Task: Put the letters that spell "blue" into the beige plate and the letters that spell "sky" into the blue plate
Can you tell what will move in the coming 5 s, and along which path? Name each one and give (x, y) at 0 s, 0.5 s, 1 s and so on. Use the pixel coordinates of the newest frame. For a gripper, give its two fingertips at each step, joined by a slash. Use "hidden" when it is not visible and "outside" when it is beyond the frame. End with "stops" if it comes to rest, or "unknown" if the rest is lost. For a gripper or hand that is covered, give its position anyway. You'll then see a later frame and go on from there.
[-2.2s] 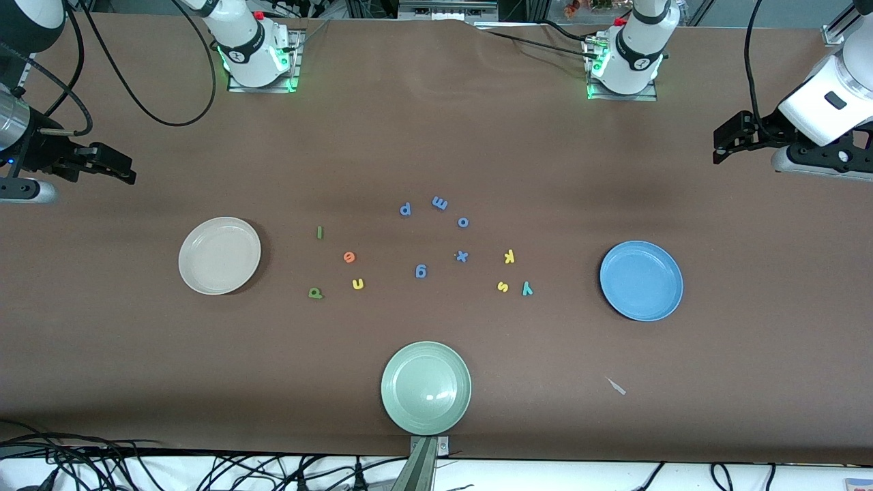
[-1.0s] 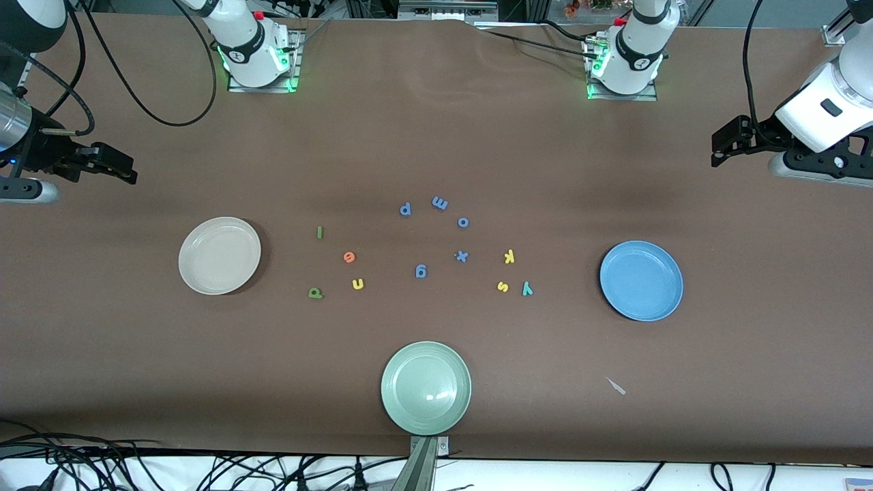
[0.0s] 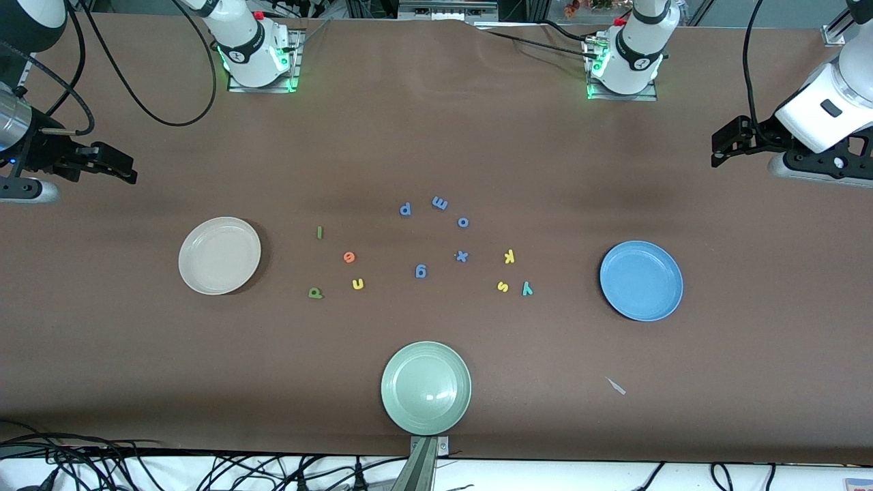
robot's left gripper: (717, 158)/(774, 165) (717, 158)/(774, 165) (717, 161)/(773, 168) (717, 162)/(773, 169) (717, 162)/(773, 169) (716, 162)/(772, 169) (716, 162)/(772, 169) (690, 168)/(744, 177) (618, 215)/(663, 228) (541, 232)/(581, 243) (508, 249)/(544, 254)
robot's right gripper: (81, 177)/(133, 179) (81, 176)/(133, 178) (82, 176)/(134, 177) (83, 175)/(134, 177) (84, 175)/(135, 177) (84, 176)/(136, 177) (87, 176)/(139, 177) (91, 177)/(142, 177) (92, 178)/(144, 178) (104, 187)/(154, 187) (175, 211)/(222, 205)

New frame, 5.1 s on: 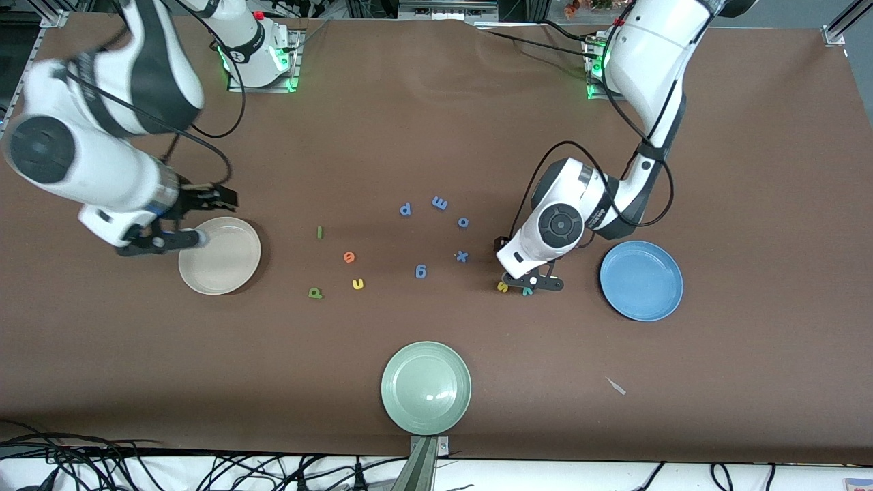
robot's left gripper: (506, 250)/(542, 254) (490, 251)/(522, 251) (499, 257)/(517, 257) (504, 258)/(514, 258) (522, 251)/(531, 252) (615, 270)/(624, 274) (583, 261)/(609, 277) (556, 259)/(588, 282) (549, 287)/(584, 302) (541, 289)/(578, 299) (517, 283)/(552, 290)
robot's right gripper: (184, 214)/(231, 208) (247, 226)/(289, 225) (269, 225)/(308, 226) (286, 224)/(321, 225) (295, 218)/(329, 222) (298, 220)/(331, 224) (303, 224)/(331, 228) (310, 229)/(327, 231) (317, 230)/(320, 231) (305, 229)/(309, 229) (237, 231)/(241, 231)

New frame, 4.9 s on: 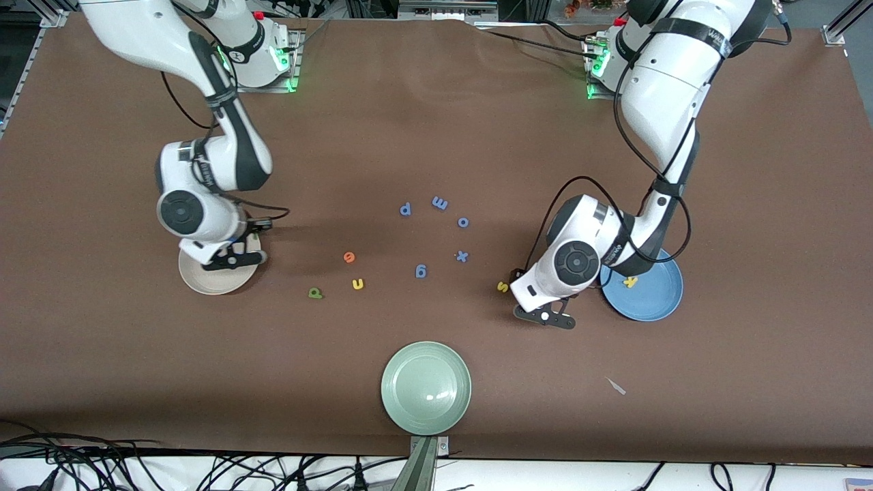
robot's left gripper: (522, 283)/(557, 291) (514, 286)/(543, 292) (523, 294)/(533, 296) (535, 299)/(544, 301) (614, 300)/(624, 303) (601, 285)/(622, 293) (531, 265)/(568, 279) (489, 275)/(522, 290) (489, 282)/(521, 296) (499, 288)/(512, 294) (525, 292)/(535, 296)
robot's right gripper: (250, 231)/(254, 230) (214, 231)/(219, 230) (242, 232)/(272, 225) (282, 237)/(317, 226) (321, 251)/(354, 236) (329, 266)/(361, 251) (335, 267)/(364, 252) (340, 264)/(362, 252) (343, 261)/(357, 253) (344, 260)/(354, 255) (335, 253)/(345, 248)

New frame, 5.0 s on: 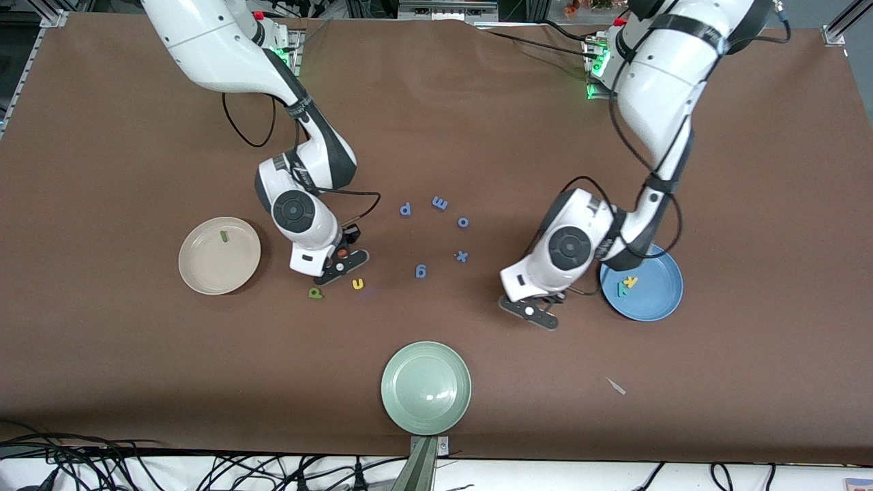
orange letter e: (344, 252) hidden hidden (221, 244) stops
robot's left gripper: (523, 291)/(533, 296) (615, 296)/(625, 303) (616, 285)/(643, 305) (633, 244)/(676, 268) (673, 232)/(726, 253) (733, 227)/(789, 241) (735, 202)/(792, 214) (717, 186)/(774, 197) (714, 182)/(771, 191) (705, 168)/(763, 176) (709, 170)/(765, 177)
robot's right gripper: (336, 254)/(346, 248) (274, 240)/(285, 236) (225, 230)/(236, 227) (203, 233)/(217, 230) (201, 245)/(238, 237) (250, 256)/(287, 250) (318, 277)/(355, 274) (343, 284)/(379, 282) (346, 284)/(378, 282) (355, 285)/(367, 284) (352, 284)/(362, 283)

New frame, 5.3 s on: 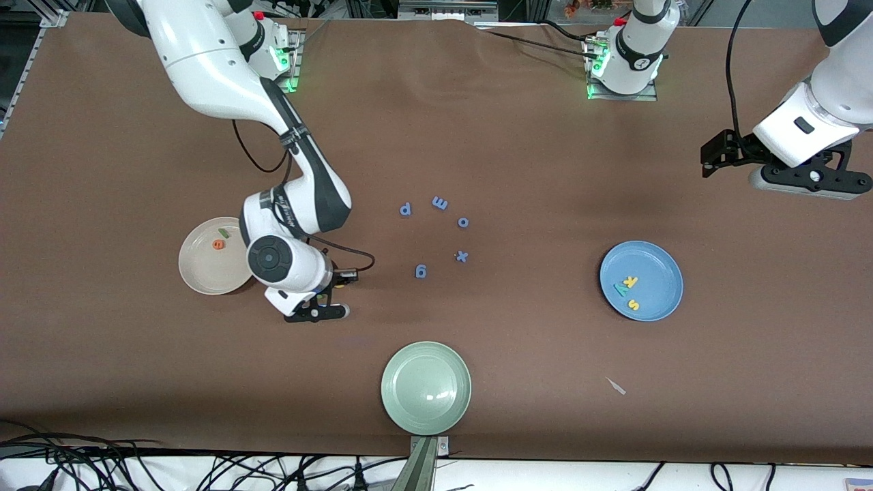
yellow letter u: (341, 284) hidden hidden (239, 277) hidden hidden hidden hidden hidden (229, 269) hidden
robot's right gripper: (334, 282)/(344, 281) (293, 269)/(303, 268) (247, 269)/(256, 268) (227, 271)/(250, 267) (247, 274)/(282, 268) (276, 285)/(311, 275) (286, 302)/(317, 280) (295, 308)/(320, 280) (303, 305)/(322, 279) (306, 301)/(319, 284) (309, 297)/(316, 288)

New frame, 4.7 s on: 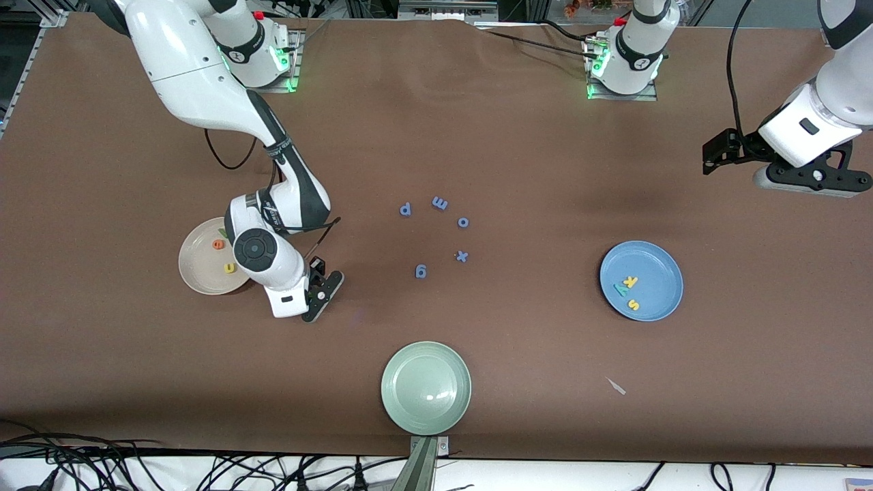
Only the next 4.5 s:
robot's right gripper: (307, 300)/(317, 286) (309, 298)/(316, 288) (295, 295)/(303, 286) (256, 272)/(265, 264) (220, 257)/(232, 247) (208, 267)/(238, 245) (219, 251)/(256, 238) (203, 224)/(246, 217) (156, 203)/(205, 200) (100, 176)/(152, 176)

